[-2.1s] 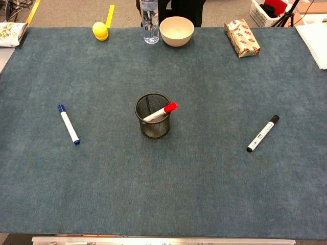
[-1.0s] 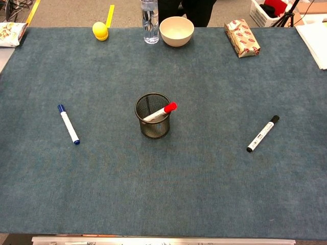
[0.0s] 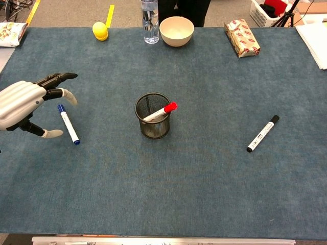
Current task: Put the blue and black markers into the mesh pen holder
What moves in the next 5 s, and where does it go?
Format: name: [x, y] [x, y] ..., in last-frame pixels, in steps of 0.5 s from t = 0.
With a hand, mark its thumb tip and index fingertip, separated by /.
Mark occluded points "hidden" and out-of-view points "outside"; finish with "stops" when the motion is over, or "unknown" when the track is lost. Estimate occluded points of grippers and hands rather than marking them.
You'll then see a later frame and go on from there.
blue marker: [69, 125] [69, 125] [69, 125] [69, 125] [69, 125] [69, 125] [69, 125] [69, 125] [66, 127] [63, 121] [56, 106]
left robot hand: [62, 133]/[76, 104] [68, 133]/[83, 114] [64, 135]/[80, 119] [66, 137]/[82, 123] [67, 140]/[82, 127] [67, 140]/[81, 128] [69, 139]/[81, 130] [69, 140]/[79, 133] [69, 140]/[75, 135] [67, 134]/[72, 128] [60, 115]/[63, 107]

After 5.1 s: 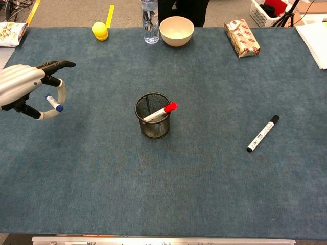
blue marker: [54, 103] [57, 85] [82, 71] [119, 62] [138, 65] [155, 73] [158, 89] [159, 112] stops
left robot hand: [58, 111]/[61, 103] [58, 87]/[60, 77] [78, 69]/[81, 57] [115, 55]/[119, 45] [135, 58]/[138, 48] [154, 66]/[156, 57] [158, 82]/[161, 73] [158, 88]/[177, 67] [140, 86]/[158, 64] [85, 80]/[98, 59] [34, 83]/[40, 61]
right robot hand: outside outside outside outside outside outside outside outside outside [320, 109]/[316, 85] [287, 129]/[277, 107]

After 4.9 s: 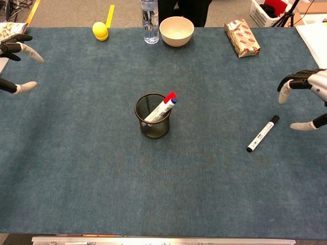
black marker: [263, 134] [263, 134] [263, 134] [263, 134] [263, 134] [263, 134] [263, 134] [263, 134] [263, 134] [263, 127] [255, 105]
left robot hand: [36, 84]/[43, 62] [28, 79]/[33, 57] [26, 79]/[30, 57] [26, 81]/[31, 59] [26, 84]/[31, 63] [25, 85]/[30, 64] stops
right robot hand: [291, 126]/[282, 103] [275, 139]/[263, 119] [269, 147]/[255, 129] [268, 151]/[256, 138] [264, 149]/[254, 139] [261, 148]/[253, 140] [261, 148]/[253, 141] [259, 149]/[252, 142] [257, 147]/[253, 142] [257, 140]/[253, 134] [251, 115]/[249, 107]

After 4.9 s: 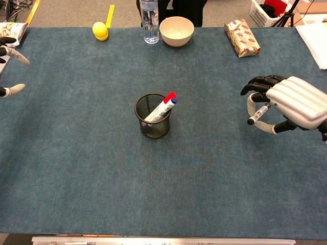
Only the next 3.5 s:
black marker: [261, 112] [235, 78] [206, 63] [176, 70] [159, 83] [152, 108] [151, 119] [148, 121]
left robot hand: [25, 85]/[29, 64] [20, 85]/[25, 64] [18, 87]/[22, 66] [14, 88]/[18, 68] [9, 89]/[13, 68] [6, 90]/[11, 69] [8, 90]/[12, 68] [6, 78]/[10, 58]
right robot hand: [255, 122]/[252, 115] [235, 84]/[234, 74] [207, 65]/[207, 54] [178, 68]/[178, 56] [160, 80]/[160, 67] [149, 104]/[151, 87] [158, 105]/[159, 81] [237, 91]/[236, 68]

